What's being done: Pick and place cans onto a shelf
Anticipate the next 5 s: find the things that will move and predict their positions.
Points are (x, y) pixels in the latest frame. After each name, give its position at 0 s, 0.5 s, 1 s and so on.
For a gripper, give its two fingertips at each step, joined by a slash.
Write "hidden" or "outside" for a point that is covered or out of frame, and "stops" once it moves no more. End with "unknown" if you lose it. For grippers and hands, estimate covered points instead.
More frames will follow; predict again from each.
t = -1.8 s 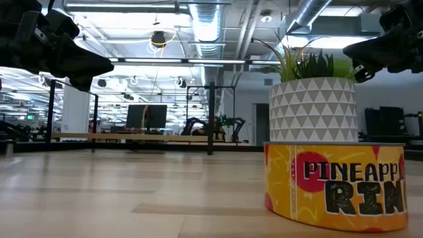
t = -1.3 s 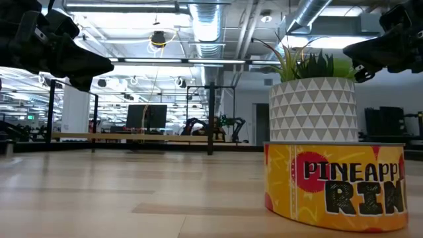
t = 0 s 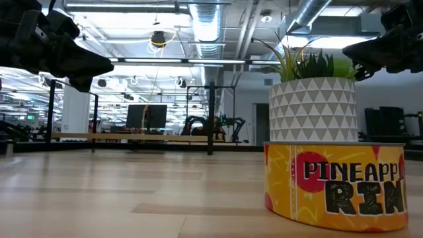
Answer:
robot's left gripper: (112, 68)/(109, 65) (112, 69)/(109, 65) (112, 17)/(110, 15) outside outside outside (137, 20)/(135, 14) (135, 24)/(132, 18) (125, 32)/(123, 26) (41, 49)/(38, 42) (25, 61)/(23, 54)
robot's right gripper: (349, 48)/(346, 50) (349, 39)/(346, 41) outside outside outside outside outside outside outside (379, 11)/(372, 18) (401, 22)/(392, 29)

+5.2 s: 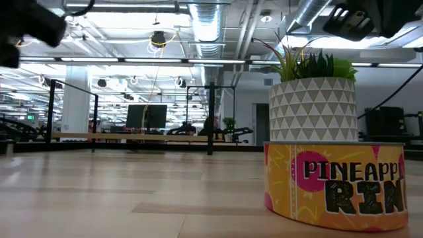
light blue tin: hidden hidden hidden hidden hidden (133, 103) (171, 92) (175, 108) (178, 124) (180, 130) (180, 130)
robot's left gripper: outside outside outside outside outside (159, 89)/(159, 89) (182, 95)/(182, 95) (180, 122)/(180, 122) (182, 123)/(182, 123) (177, 104)/(177, 103) (189, 55)/(190, 54)
robot's right gripper: (405, 24)/(396, 31) (404, 24)/(395, 31) (402, 24)/(394, 31) (403, 24)/(394, 31) (403, 24)/(394, 31) (405, 26)/(397, 33) (409, 31)/(400, 37) outside/(421, 31) outside outside outside

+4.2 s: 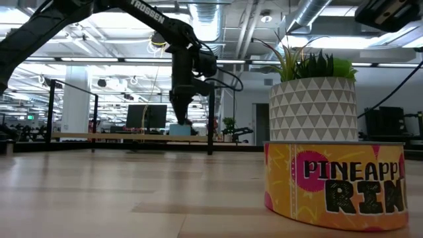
green sliced peaches can: hidden hidden hidden hidden hidden (329, 148) (329, 148) (329, 148) (329, 148) (323, 148) (289, 147)
robot's left gripper: (181, 123)/(181, 123) (186, 83)/(186, 82) (186, 44)/(187, 42) (145, 41)/(144, 39) (139, 46)/(138, 44) (140, 47)/(139, 45) (138, 47)/(137, 45) (146, 46)/(145, 44) (149, 45)/(148, 44) stops
robot's right gripper: outside outside outside outside outside outside outside outside outside outside (348, 89)/(348, 89)

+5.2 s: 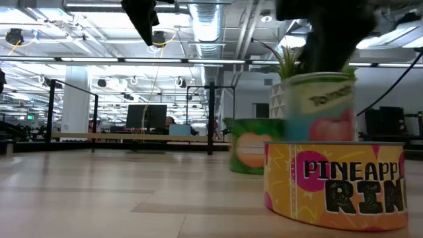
green sliced peaches can: (259, 146) (232, 146) (226, 145) stops
blue tomatoes can: (319, 126) (286, 125) (298, 122) (298, 122) (286, 124) stops
robot's left gripper: (150, 45)/(149, 43) (150, 45)/(149, 43) (150, 45)/(149, 43) (150, 45)/(149, 43) (169, 29)/(168, 26) outside (284, 30)/(285, 25) (248, 98)/(249, 99) (258, 92)/(259, 92) (269, 95)/(270, 95) (246, 102)/(247, 103)
robot's right gripper: (315, 103)/(315, 103) (281, 86)/(281, 86) (311, 64)/(310, 65) (275, 60)/(275, 61) outside outside outside outside outside outside outside

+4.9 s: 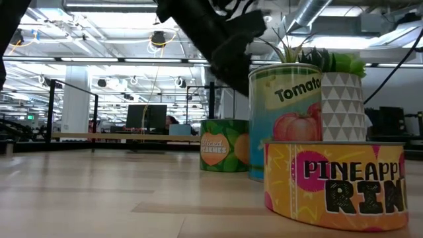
blue tomatoes can: (286, 124) (286, 124) (298, 122) (237, 122) (176, 123) (57, 126) (42, 127) stops
robot's left gripper: (258, 101)/(259, 101) (253, 72)/(253, 69) (289, 35)/(289, 34) (274, 78)/(274, 78) (163, 102)/(163, 102) (102, 63)/(102, 63) outside outside outside stops

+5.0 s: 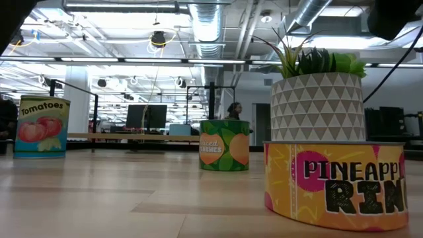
yellow pineapple rings can: (336, 186) (336, 186) (336, 186) (336, 186) (336, 186) (253, 177) (182, 170) (163, 169) (147, 169) stops
orange can of green beans: hidden hidden hidden hidden hidden hidden (259, 120) (201, 124) (153, 126) stops
robot's left gripper: outside outside (262, 24)/(262, 24) (170, 3)/(170, 3) (115, 31)/(115, 31) (111, 31)/(111, 31) (113, 29)/(113, 29) (114, 29)/(114, 29) (116, 28)/(116, 28) outside outside
robot's right gripper: outside outside outside outside outside outside outside (240, 82)/(240, 82) (327, 58)/(325, 60) outside outside

